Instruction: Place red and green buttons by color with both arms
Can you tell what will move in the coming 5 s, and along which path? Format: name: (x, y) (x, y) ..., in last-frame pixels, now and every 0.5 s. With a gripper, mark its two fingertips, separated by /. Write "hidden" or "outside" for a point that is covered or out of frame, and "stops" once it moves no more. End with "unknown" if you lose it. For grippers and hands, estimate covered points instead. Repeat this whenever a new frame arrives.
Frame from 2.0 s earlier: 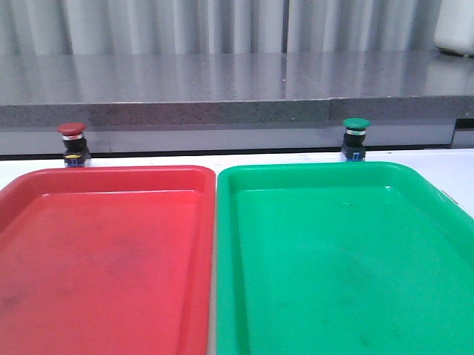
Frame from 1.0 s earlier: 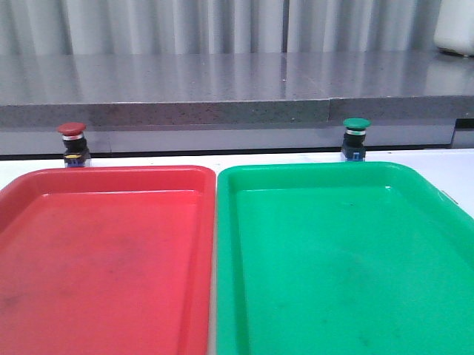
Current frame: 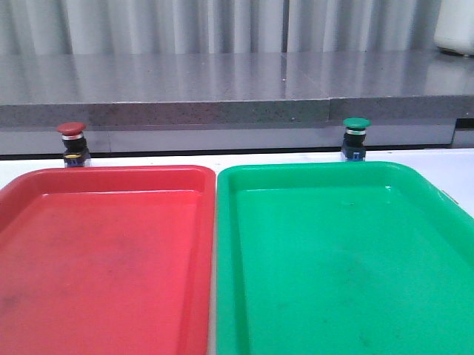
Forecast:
red push button: (75, 147) (75, 147) (75, 147) (75, 147) (75, 147) (75, 147) (71, 141) (62, 123) (63, 220) (64, 226) (64, 226)
robot's left gripper: outside outside outside outside/(20, 25) (42, 108)/(95, 110) (68, 137)/(102, 139) (69, 126)/(90, 128) (60, 98)/(87, 99) (67, 210)/(95, 214) (61, 134)/(113, 137) outside

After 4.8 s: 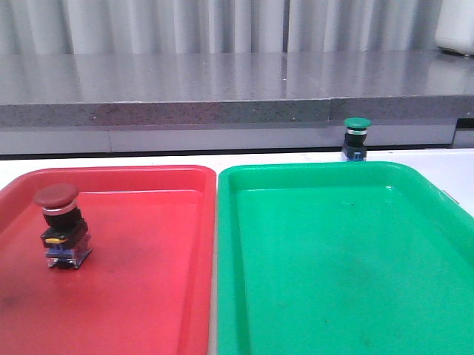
green push button: (355, 141) (355, 141) (355, 141) (355, 141) (355, 141) (355, 141) (355, 141) (367, 103) (384, 68) (357, 173) (356, 199)
robot's right gripper: outside outside outside outside outside (360, 79)/(411, 77) (326, 131)/(367, 133) (332, 137)/(355, 138) (360, 59)/(388, 62) (324, 164)/(355, 164) (320, 206)/(351, 205)

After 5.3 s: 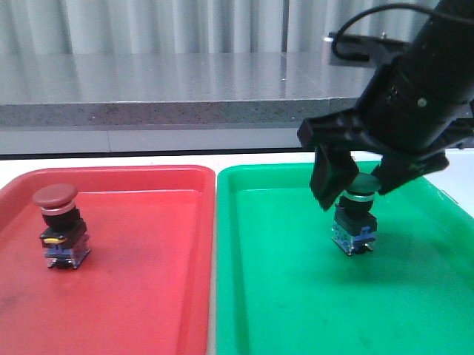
robot's right gripper: (316, 198)/(365, 197) (358, 6)/(360, 6) outside outside outside outside outside outside outside outside outside

